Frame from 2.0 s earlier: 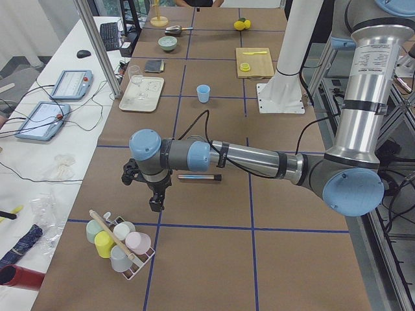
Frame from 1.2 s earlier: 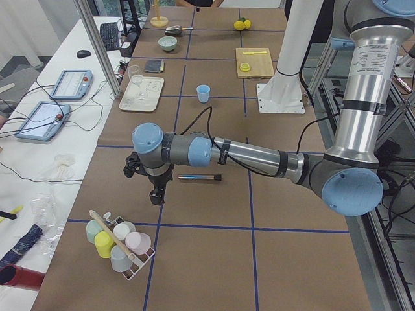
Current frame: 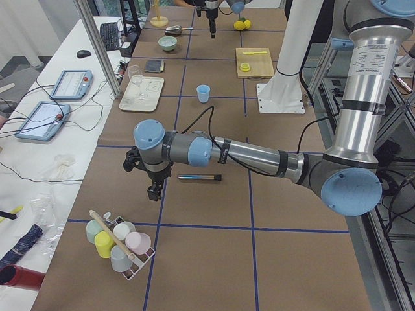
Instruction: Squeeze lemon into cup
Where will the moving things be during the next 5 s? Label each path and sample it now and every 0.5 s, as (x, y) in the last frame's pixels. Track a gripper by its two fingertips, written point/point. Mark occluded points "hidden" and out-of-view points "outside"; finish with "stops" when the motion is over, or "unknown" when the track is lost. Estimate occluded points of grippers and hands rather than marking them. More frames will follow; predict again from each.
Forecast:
robot's left gripper: (159, 198)/(168, 177) (160, 196)/(169, 175) (162, 197)/(171, 177) (163, 198)/(172, 177) (165, 196)/(174, 175) (165, 195)/(174, 175) (165, 194)/(174, 173) (167, 192)/(176, 172) (168, 190)/(177, 169) stops
robot's right gripper: (213, 39)/(211, 33) (231, 57)/(228, 51) (244, 67)/(239, 60) (247, 70)/(242, 62) (247, 70)/(244, 63) (247, 71)/(244, 63) (246, 72)/(244, 64) (246, 72)/(244, 64) (246, 72)/(244, 66) stops

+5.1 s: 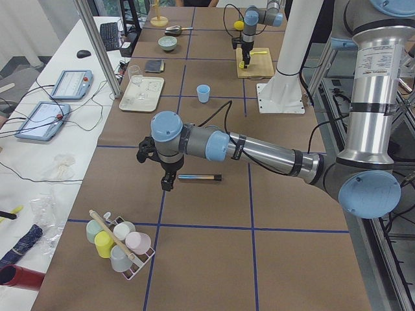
yellow lemon slice: (243, 65) (242, 65) (240, 65) (237, 64) (234, 63) (228, 64) (219, 69) (209, 73) (205, 78) (202, 84) (203, 87)
robot's left gripper: (170, 188)/(179, 167) (170, 188)/(179, 167) (171, 188)/(179, 167) (171, 188)/(180, 167) (175, 189)/(183, 168) (177, 190)/(184, 169) (178, 191)/(186, 170) stops
robot's right gripper: (245, 69)/(243, 64) (243, 68)/(242, 64) (243, 67)/(242, 64) (241, 66)/(240, 62) (237, 63)/(236, 60) (230, 65)/(229, 62) (216, 71)/(217, 67) (204, 78)/(205, 75) (202, 82)/(203, 78) (203, 86)/(204, 82) (202, 87)/(204, 82)

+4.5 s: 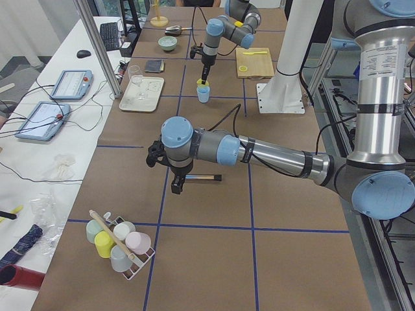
steel muddler with black tip: (200, 177) (200, 177) (200, 177) (200, 177) (200, 177) (200, 177) (200, 172) (199, 146) (199, 121) (198, 96) (198, 72)
robot's left gripper: (179, 190)/(187, 169) (180, 189)/(187, 168) (180, 189)/(188, 168) (183, 187)/(188, 166) (186, 186)/(189, 169) (187, 186)/(190, 170) (190, 185)/(192, 175) (189, 175)/(190, 171) (184, 140)/(186, 136) (189, 90)/(191, 86) (190, 67)/(191, 64)
robot's right gripper: (203, 86)/(204, 82) (202, 87)/(204, 82) (202, 88)/(205, 80) (203, 78)/(206, 71) (208, 59)/(209, 53) (210, 56)/(210, 49) (210, 56)/(210, 49) (209, 56)/(210, 48) (209, 54)/(210, 46) (208, 50)/(209, 43) (208, 48)/(209, 41)

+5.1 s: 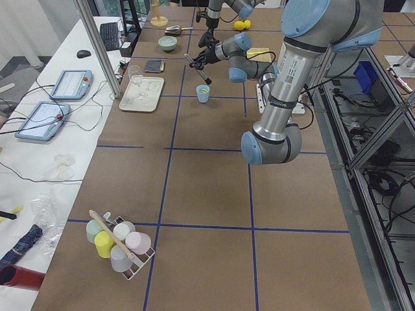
steel muddler with black tip: (198, 69) (196, 72) (196, 75) (197, 77) (197, 80) (195, 84) (192, 88) (188, 92) (189, 110) (192, 133) (195, 156)
robot's left gripper: (190, 66)/(191, 63) (189, 70)/(191, 66) (190, 72)/(191, 69) (190, 77)/(192, 74) (191, 79)/(193, 76) (192, 67)/(194, 65) (189, 59)/(192, 56) (182, 81)/(184, 79) (173, 110)/(176, 108) (176, 141)/(179, 137) (187, 165)/(188, 161)

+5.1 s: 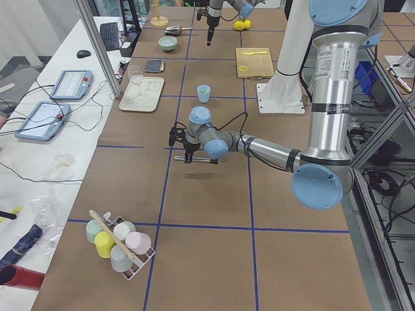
steel muddler with black tip: (196, 160) (197, 164) (198, 167) (198, 168) (198, 168) (198, 168) (198, 168) (198, 168) hidden hidden hidden
robot's left gripper: (189, 168)/(189, 163) (190, 171)/(190, 166) (189, 171)/(190, 167) (189, 172)/(189, 168) (188, 172)/(189, 167) (187, 173)/(190, 160) (172, 169)/(178, 155) (158, 186)/(169, 169) (164, 214)/(175, 192) (167, 218)/(177, 195) (172, 227)/(182, 205)
robot's right gripper: (208, 47)/(210, 39) (208, 47)/(210, 39) (208, 47)/(210, 39) (208, 47)/(210, 40) (208, 47)/(210, 40) (208, 47)/(210, 39) (209, 44)/(210, 37) (204, 29)/(203, 22) (199, 8)/(198, 2) stops

